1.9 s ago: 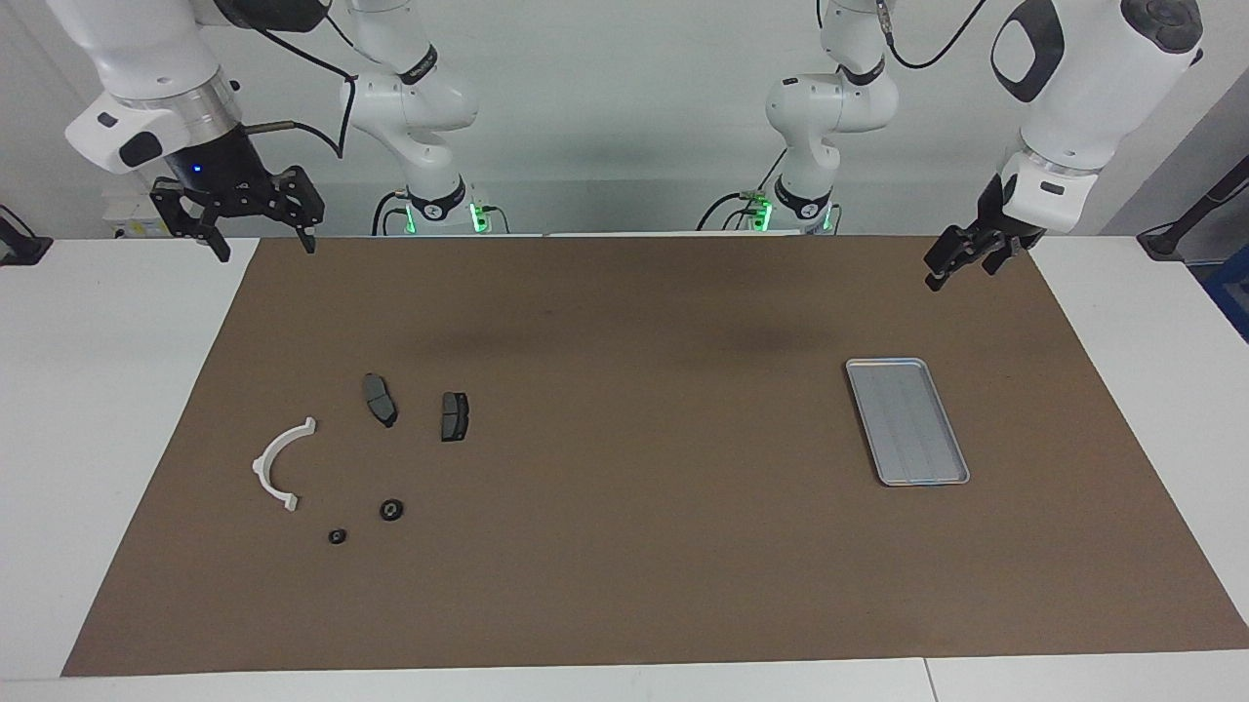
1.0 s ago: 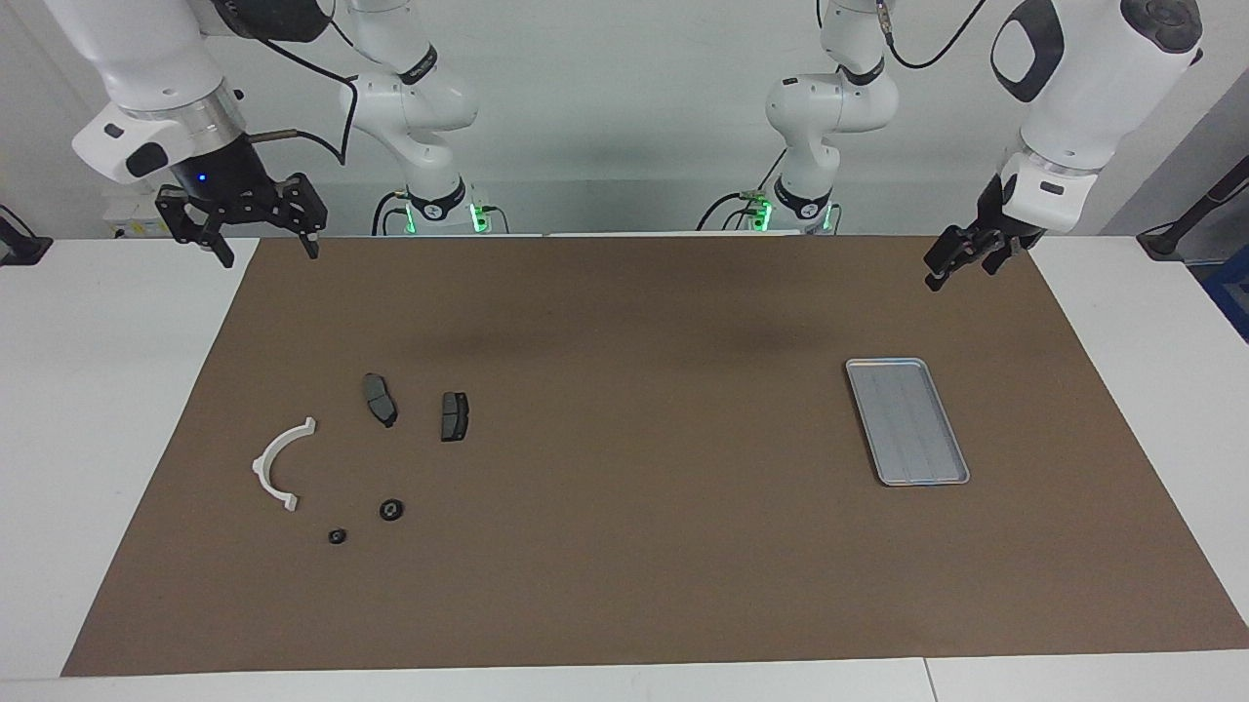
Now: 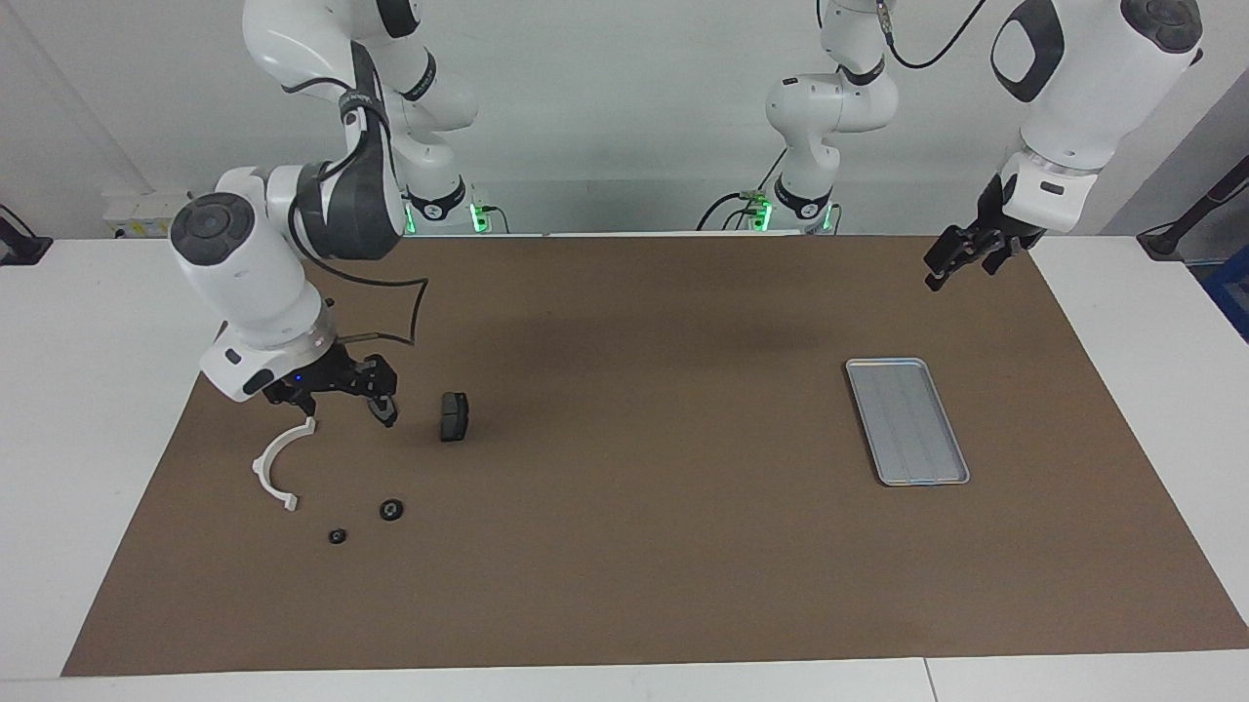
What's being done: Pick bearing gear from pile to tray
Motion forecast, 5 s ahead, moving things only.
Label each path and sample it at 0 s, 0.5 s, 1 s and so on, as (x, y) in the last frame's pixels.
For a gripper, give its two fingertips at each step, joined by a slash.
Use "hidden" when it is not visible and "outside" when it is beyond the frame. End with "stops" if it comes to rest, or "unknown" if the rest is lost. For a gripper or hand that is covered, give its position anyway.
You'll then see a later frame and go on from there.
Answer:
larger black bearing gear: (390, 509) (390, 509) (390, 509) (390, 509) (390, 509) (390, 509) (390, 509) (388, 509) (418, 472) (556, 430) (637, 401)
robot's right gripper: (309, 403)/(376, 398) (333, 456)/(395, 452) (336, 484)/(396, 480) (347, 497)/(406, 492) (352, 507)/(406, 503) (356, 509)/(404, 506) (373, 511)/(397, 509) (374, 511)/(397, 510) (394, 475)/(418, 474) (525, 430)/(547, 436) (638, 391)/(658, 400)

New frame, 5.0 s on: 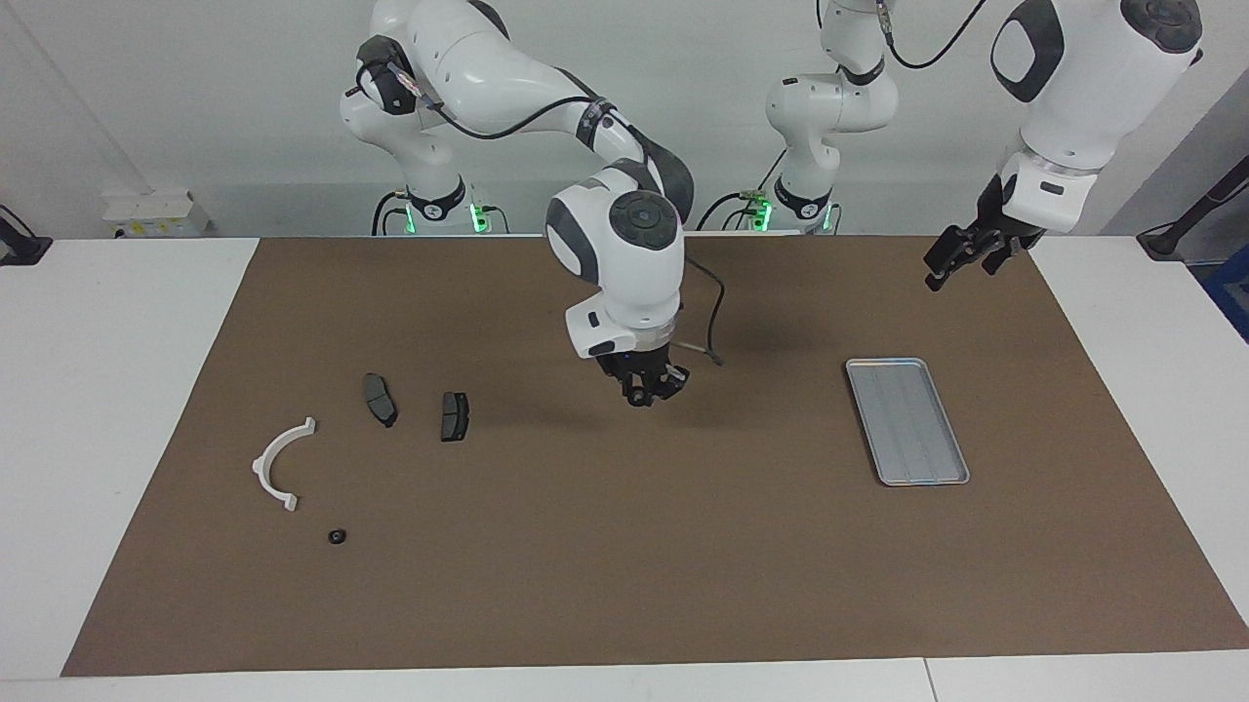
larger black bearing gear: (640, 400) (690, 394) (693, 405) stops
robot's left gripper: (937, 285)/(990, 269) (937, 285)/(990, 269) (937, 285)/(990, 269) (937, 285)/(990, 269) (937, 285)/(990, 269) (924, 290)/(976, 274) (792, 349)/(842, 331) (686, 418)/(730, 395) (678, 428)/(716, 407) (676, 425)/(709, 406) (677, 422)/(705, 406)
robot's right gripper: (641, 390)/(660, 399) (677, 387)/(695, 397) (684, 402)/(700, 412) (683, 404)/(701, 414) (621, 410)/(672, 434) (472, 451)/(532, 462) (355, 494)/(418, 490) (320, 526)/(384, 515) (301, 533)/(360, 521) (306, 534)/(362, 523) (313, 538)/(364, 527)

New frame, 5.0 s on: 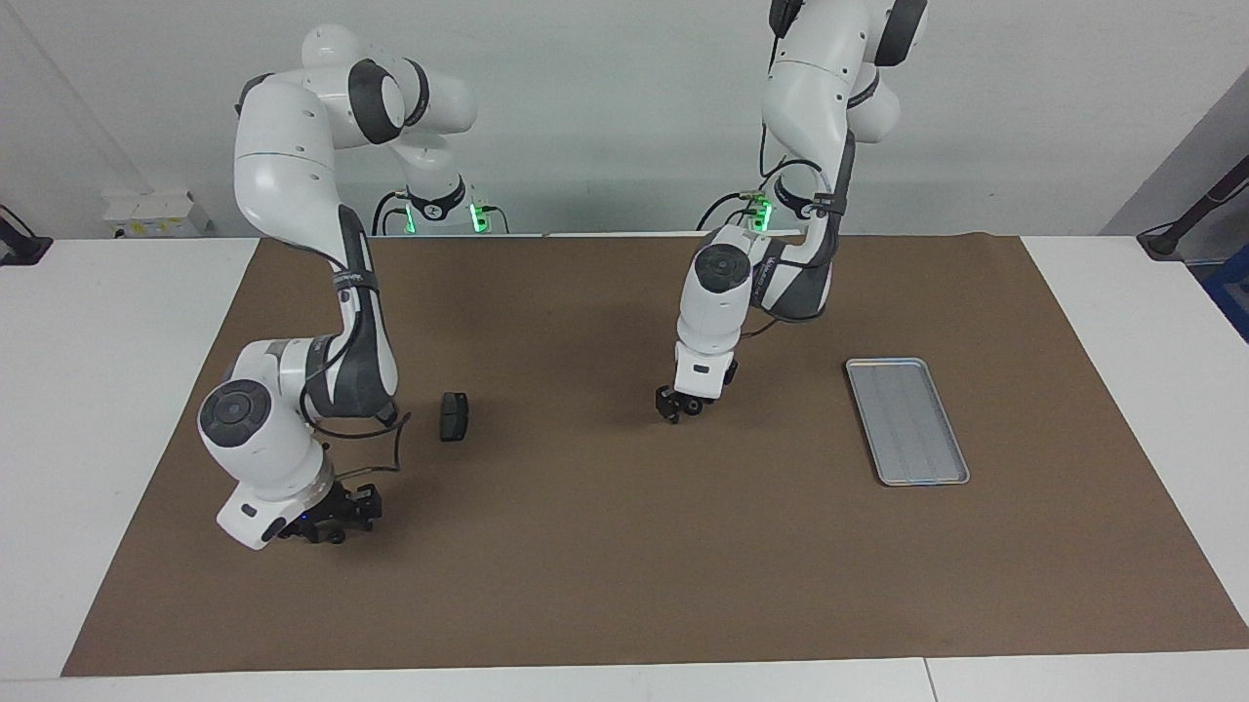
larger black bearing gear: (693, 406) (702, 409) (876, 394) (903, 392) stops
smaller black bearing gear: (336, 536) (336, 536) (336, 536) (334, 538) (334, 538) (368, 507) (469, 475) (597, 408) (686, 366) (721, 374) (721, 398)
robot's left gripper: (678, 422)/(704, 406) (700, 420)/(715, 411) (872, 401)/(890, 395) (908, 399)/(927, 396) (895, 399)/(914, 398) (889, 399)/(907, 398) (886, 399)/(910, 397) (891, 406)/(943, 403) (897, 422)/(954, 421) (909, 415)/(969, 414) (882, 414)/(940, 411)
robot's right gripper: (313, 538)/(363, 528) (314, 540)/(356, 530) (324, 540)/(351, 534) (328, 540)/(346, 535) (329, 540)/(345, 535) (344, 509)/(360, 505) (454, 483)/(469, 483) (584, 403)/(599, 407) (683, 350)/(697, 357) (710, 369)/(722, 375) (709, 395)/(721, 402)

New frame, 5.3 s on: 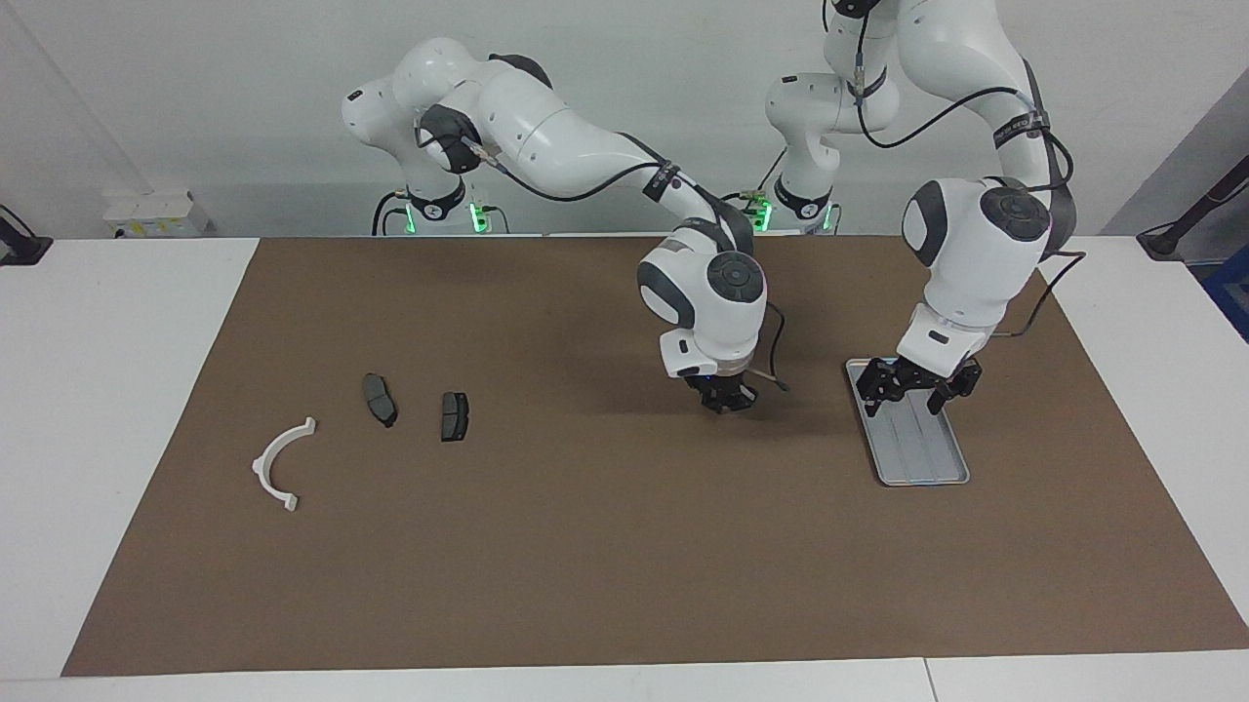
smaller black bearing gear: (718, 408) (716, 408) (713, 406) (710, 406) (710, 406) (710, 406) (710, 406) (710, 406) (726, 412) (816, 415) (914, 414)
robot's left gripper: (875, 414)/(933, 410) (872, 416)/(927, 408) (863, 415)/(918, 407) (786, 416)/(838, 405) (713, 434)/(761, 421) (703, 427)/(750, 414) (695, 420)/(728, 410) (697, 420)/(728, 410) (710, 418)/(722, 414) (832, 423)/(844, 419) (916, 420)/(930, 419)
robot's right gripper: (707, 404)/(718, 410) (704, 407)/(716, 414) (676, 407)/(717, 431) (578, 364)/(639, 383) (395, 344)/(468, 340) (281, 293)/(360, 282) (249, 252)/(325, 245) stops

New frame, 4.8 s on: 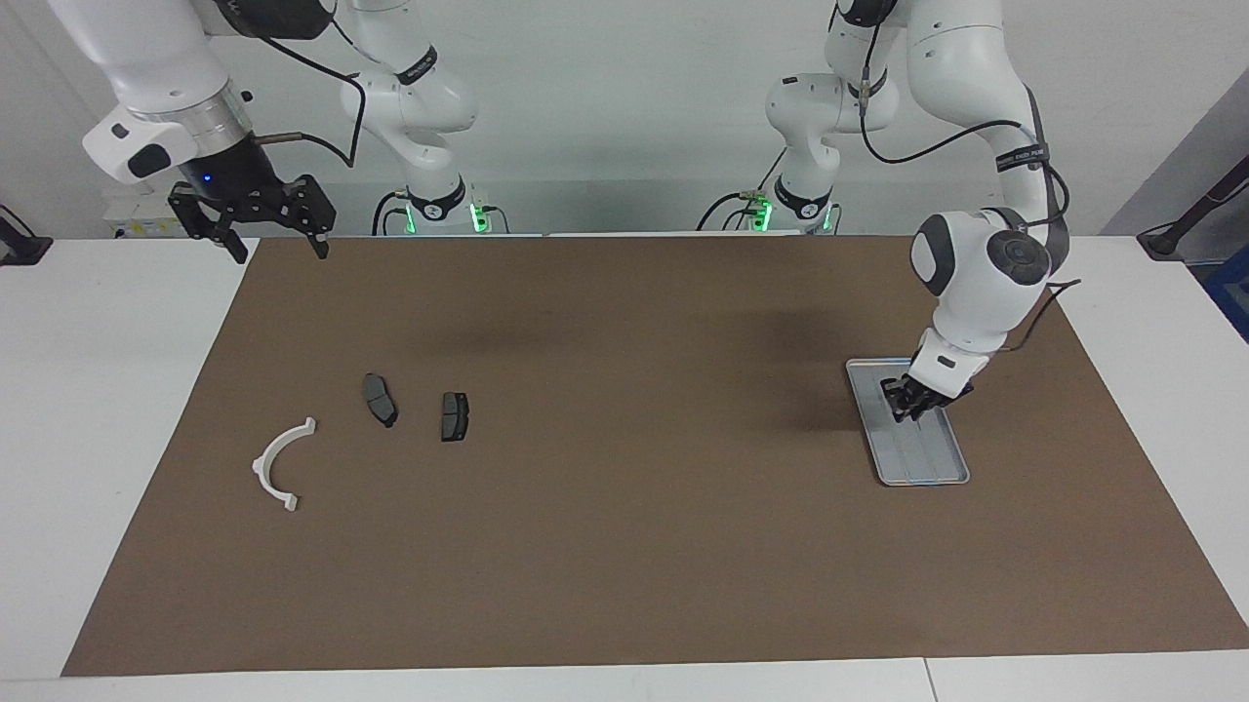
robot's left gripper: (902, 419)/(915, 418) (910, 430)/(923, 430) (910, 439)/(923, 439) (908, 441)/(922, 441) (901, 440)/(930, 441) (924, 422)/(979, 421) (948, 345)/(1009, 345) (963, 300)/(1026, 301) (966, 295)/(1030, 295) stops

